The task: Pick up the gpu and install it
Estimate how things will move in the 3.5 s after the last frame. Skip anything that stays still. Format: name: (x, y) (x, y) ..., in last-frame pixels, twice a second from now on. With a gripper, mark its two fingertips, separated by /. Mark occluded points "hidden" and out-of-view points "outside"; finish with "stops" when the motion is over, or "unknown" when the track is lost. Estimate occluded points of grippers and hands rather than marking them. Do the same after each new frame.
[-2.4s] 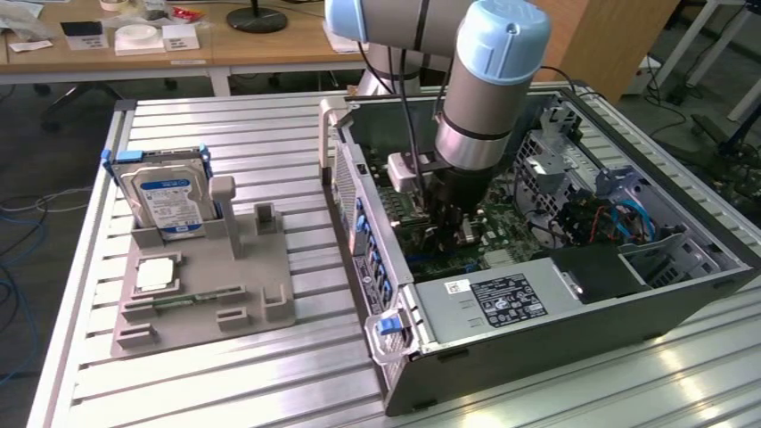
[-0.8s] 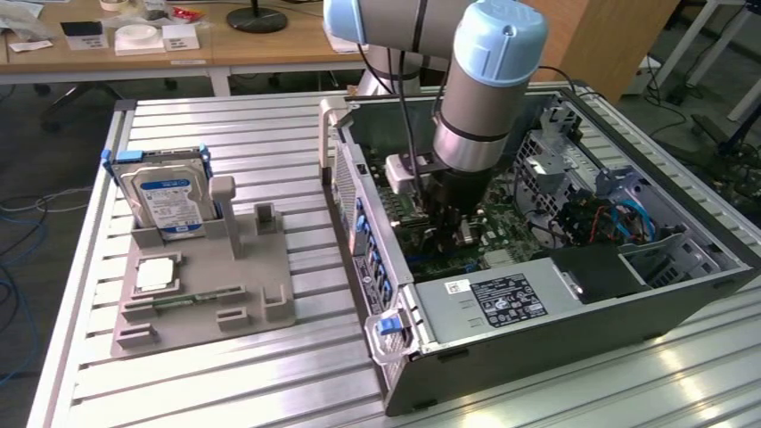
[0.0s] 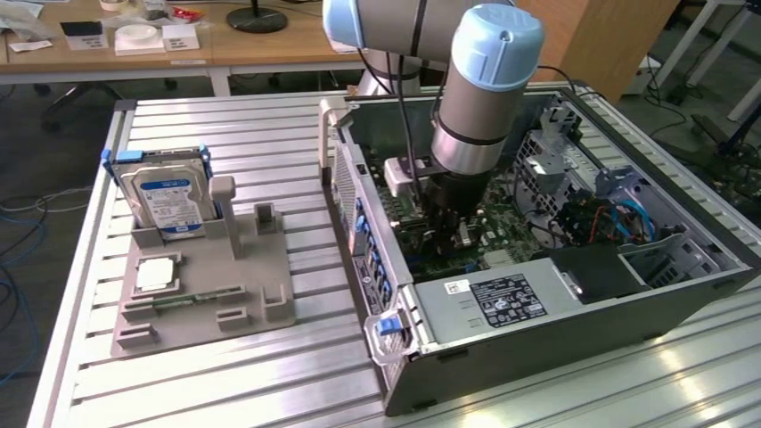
gripper: (431, 248)/(435, 259) (431, 249)/(435, 259) (430, 249)/(435, 259) (431, 245)/(437, 258) (434, 235)/(440, 249) (437, 225)/(444, 239) (439, 219)/(446, 232) (442, 224)/(443, 227)

